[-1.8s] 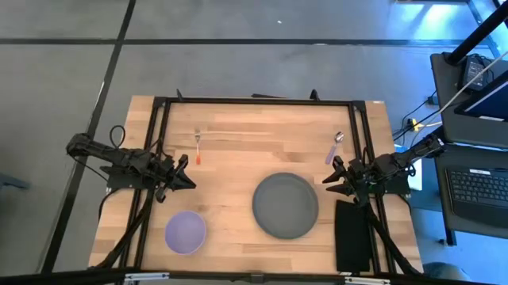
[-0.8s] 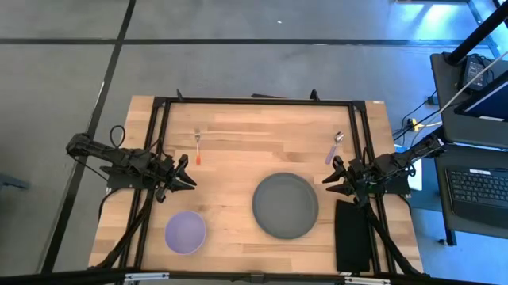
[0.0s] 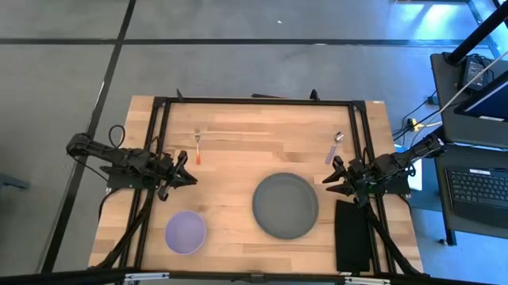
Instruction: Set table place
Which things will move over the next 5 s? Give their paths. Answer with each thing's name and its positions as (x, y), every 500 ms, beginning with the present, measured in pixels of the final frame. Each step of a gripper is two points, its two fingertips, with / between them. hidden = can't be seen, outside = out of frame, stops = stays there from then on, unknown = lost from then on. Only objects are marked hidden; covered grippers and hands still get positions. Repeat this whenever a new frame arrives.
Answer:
gray round plate: (285, 206) (285, 206) (285, 206) (285, 206) (285, 206) (285, 206) (285, 206) (285, 206) (283, 204) (271, 192) (259, 181)
robot's left gripper: (197, 181)/(197, 183) (201, 163)/(201, 163) (197, 146)/(197, 146) (200, 153)/(200, 154) (200, 155)/(201, 160) (198, 147)/(199, 152) stops
robot's right gripper: (326, 189)/(323, 183) (329, 182)/(326, 176) (334, 177)/(329, 171) (313, 184)/(311, 178) (290, 180)/(291, 173) (288, 185)/(290, 178) (308, 173)/(312, 168) (307, 178)/(311, 175) (305, 183)/(309, 180) (301, 185)/(301, 184) (277, 157)/(277, 157)

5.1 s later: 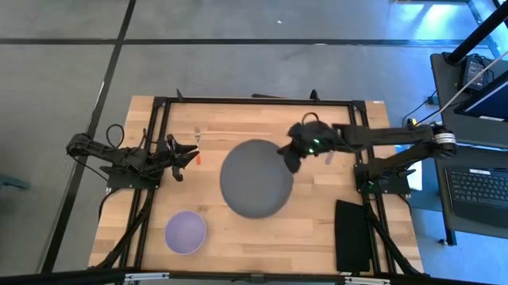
gray round plate: (256, 179) (252, 187) (249, 192) stops
purple bowl: (186, 232) (186, 232) (186, 232) (186, 232) (186, 232) (186, 232) (186, 232) (186, 232) (192, 231) (207, 223) (235, 188)
robot's left gripper: (198, 147)/(199, 152) (194, 143)/(195, 146) (195, 145)/(196, 148) (194, 143)/(195, 146) (186, 144)/(186, 146) (200, 177)/(199, 179) (196, 213)/(195, 217) (198, 211)/(196, 218) (201, 209)/(200, 214) (209, 207)/(209, 207) (231, 172)/(231, 172)
robot's right gripper: (278, 152)/(278, 152) (266, 163)/(266, 163) (264, 167)/(265, 167) (261, 160)/(262, 159) (252, 156)/(253, 154) (255, 161)/(255, 159) (255, 161)/(255, 160) (255, 161)/(255, 160) (254, 164)/(255, 162) (257, 160)/(257, 158) (279, 153)/(280, 152)

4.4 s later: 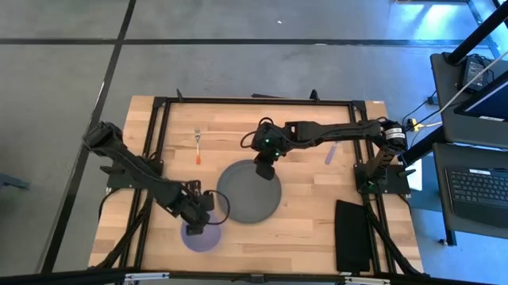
purple bowl: (201, 230) (229, 195) (243, 188) (248, 187) stops
robot's left gripper: (205, 211)/(205, 211) (229, 177)/(229, 177) (242, 166)/(243, 166) (245, 176)/(246, 177) (245, 172)/(246, 175) (227, 155)/(229, 159) (201, 138)/(203, 140) (192, 145)/(194, 145) (193, 143)/(197, 144) (195, 143)/(201, 143) (198, 144)/(203, 144)
robot's right gripper: (255, 163)/(255, 162) (276, 151)/(276, 150) (287, 170)/(287, 169) (288, 175)/(288, 174) (288, 175)/(288, 174) (288, 172)/(288, 170) stops

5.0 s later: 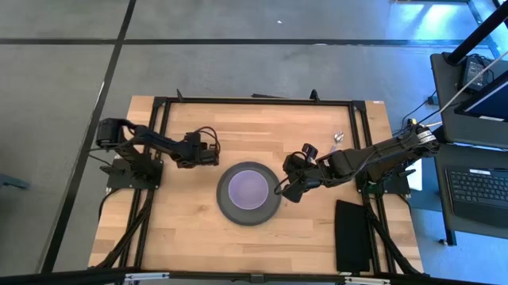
fork with orange handle: hidden hidden hidden (206, 172) (206, 184) (207, 189) (205, 189) (204, 189) hidden hidden hidden
robot's left gripper: (198, 144)/(203, 144) (199, 143)/(200, 143) (208, 143)/(208, 143) (207, 168)/(207, 168) (206, 185)/(207, 185) (210, 190)/(212, 190) (209, 185)/(211, 186) (206, 181)/(209, 181) (210, 176)/(213, 177) (214, 166)/(217, 166) (223, 159)/(226, 160)
robot's right gripper: (285, 171)/(285, 170) (285, 171)/(286, 169) (287, 171)/(288, 170) (290, 175)/(291, 173) (291, 180)/(291, 178) (291, 180)/(291, 178) (291, 180)/(291, 178) (298, 179)/(299, 178) (334, 150)/(335, 148) (335, 150)/(337, 150) (329, 146)/(330, 146)

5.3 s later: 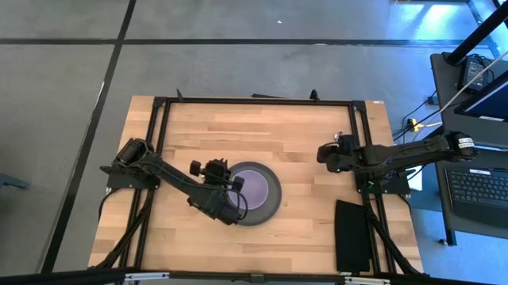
robot's right gripper: (328, 147)/(329, 147) (327, 148)/(328, 148) (327, 148)/(328, 148) (324, 147)/(326, 147) (320, 147)/(325, 146) (320, 145)/(325, 145) (321, 142)/(326, 142) (319, 141)/(324, 141) (329, 143)/(334, 144) (335, 149)/(340, 151) (332, 148)/(337, 149)

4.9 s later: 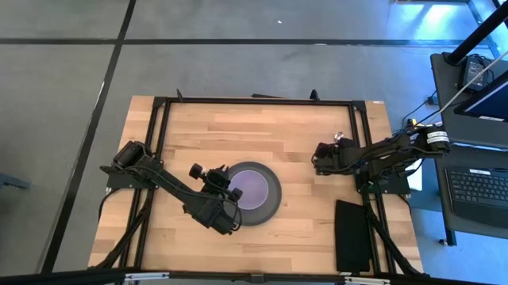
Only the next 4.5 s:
spoon with purple handle: (334, 148) (334, 148) (334, 148) (331, 147) (313, 148) (292, 162) (278, 177) (264, 192) (263, 195) (260, 195)
robot's left gripper: (225, 165)/(227, 167) (225, 165)/(227, 167) (225, 165)/(227, 166) (225, 165)/(228, 166) (226, 165)/(228, 166) (225, 166)/(228, 167) (224, 153)/(227, 155) (193, 120)/(196, 122) (184, 126)/(186, 127) (190, 127)/(192, 128)
robot's right gripper: (333, 148)/(338, 150) (332, 146)/(337, 148) (333, 147)/(338, 149) (335, 147)/(337, 147) (314, 145)/(316, 145) (286, 159)/(288, 157) (275, 180)/(276, 178) (264, 193)/(265, 190) (264, 197)/(265, 194) (260, 197)/(261, 194)

